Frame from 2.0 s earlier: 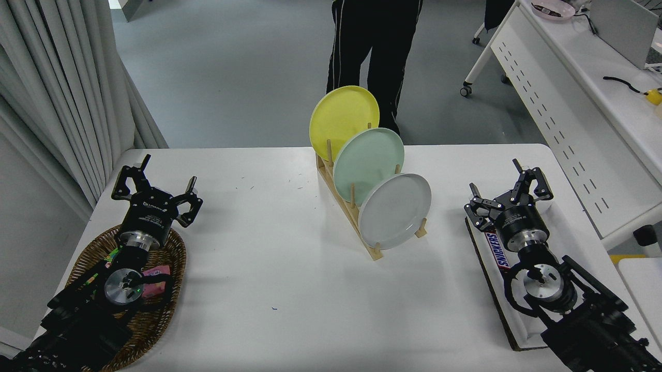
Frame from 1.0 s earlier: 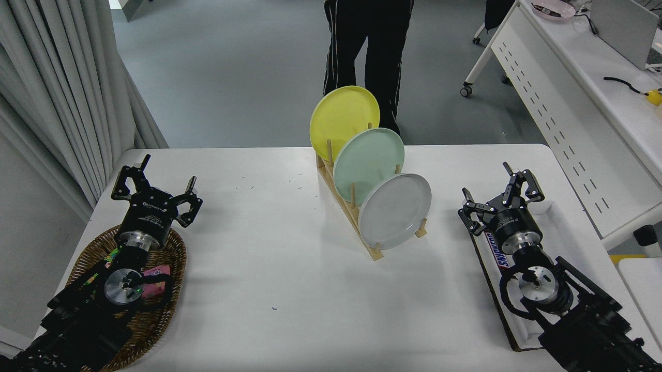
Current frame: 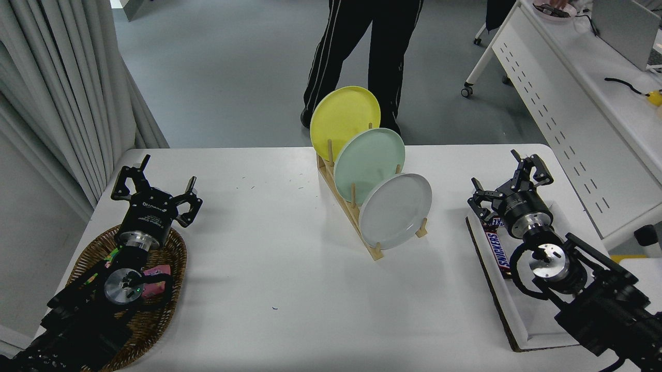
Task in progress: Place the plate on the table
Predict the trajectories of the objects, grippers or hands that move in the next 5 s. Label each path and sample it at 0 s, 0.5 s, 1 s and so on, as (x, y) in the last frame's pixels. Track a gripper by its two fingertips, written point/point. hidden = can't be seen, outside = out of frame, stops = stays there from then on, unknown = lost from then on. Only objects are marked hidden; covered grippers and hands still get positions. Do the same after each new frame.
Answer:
robot's right gripper: (518, 153)/(481, 178) (509, 137)/(484, 172) (487, 147)/(475, 188) (451, 149)/(445, 195) (427, 140)/(430, 184) (410, 147)/(416, 188) (399, 148)/(401, 180) (401, 150)/(401, 173) (401, 155)/(401, 172) (401, 159)/(401, 172) (401, 162)/(401, 173)

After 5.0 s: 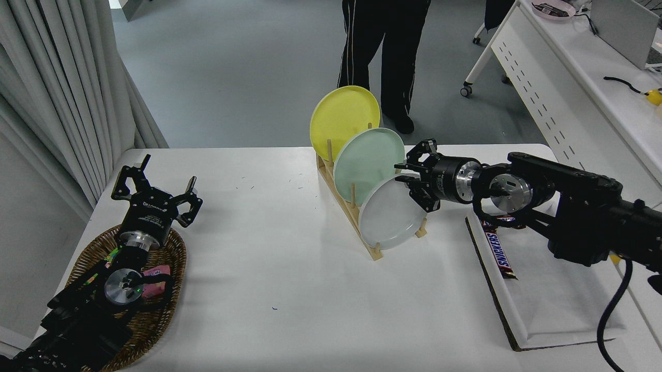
gray plate: (395, 211) (395, 211) (395, 211) (395, 211) (395, 198) (376, 136) (351, 89) (343, 132) (359, 229) (350, 275) (340, 299)
robot's right gripper: (401, 162)/(401, 173) (401, 163)/(401, 172) (399, 166)/(399, 171) (399, 171)/(399, 171) (402, 147)/(402, 147) (393, 80)/(393, 80) (385, 12)/(385, 12) (363, 79)/(363, 79) (385, 175)/(385, 175) (381, 234)/(381, 234) (373, 265)/(373, 265)

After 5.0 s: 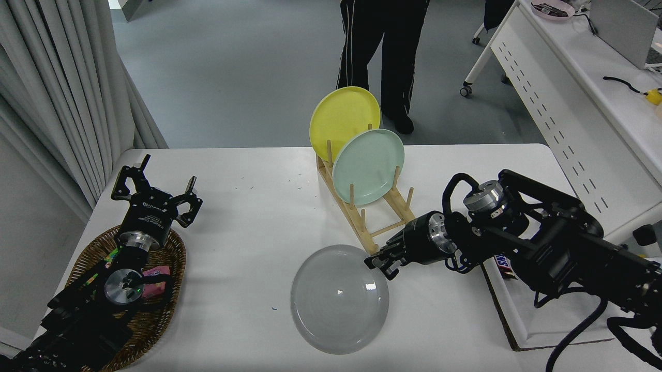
gray plate: (339, 300) (339, 312) (347, 320) (348, 322) (349, 324) (350, 329) stops
robot's right gripper: (373, 265)/(373, 265) (373, 281)/(373, 281) (381, 291)/(381, 291) (382, 294)/(382, 294) (389, 286)/(375, 300) (392, 277)/(368, 300) (330, 219)/(312, 256) (321, 115)/(303, 171) outside/(393, 52) (543, 30)/(490, 67) (570, 107)/(520, 134)

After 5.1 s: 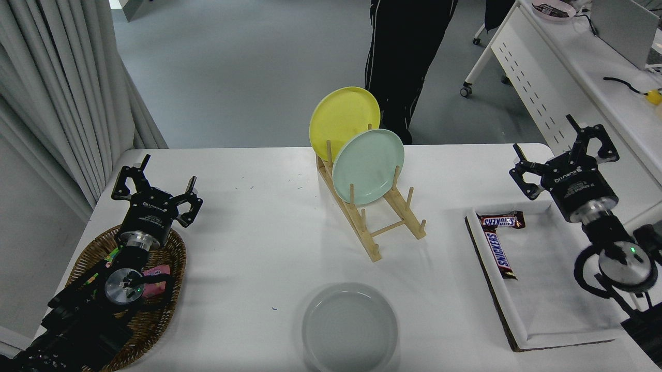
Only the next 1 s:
robot's right gripper: (575, 120)/(525, 146) (604, 160)/(553, 178) (559, 171)/(515, 190)

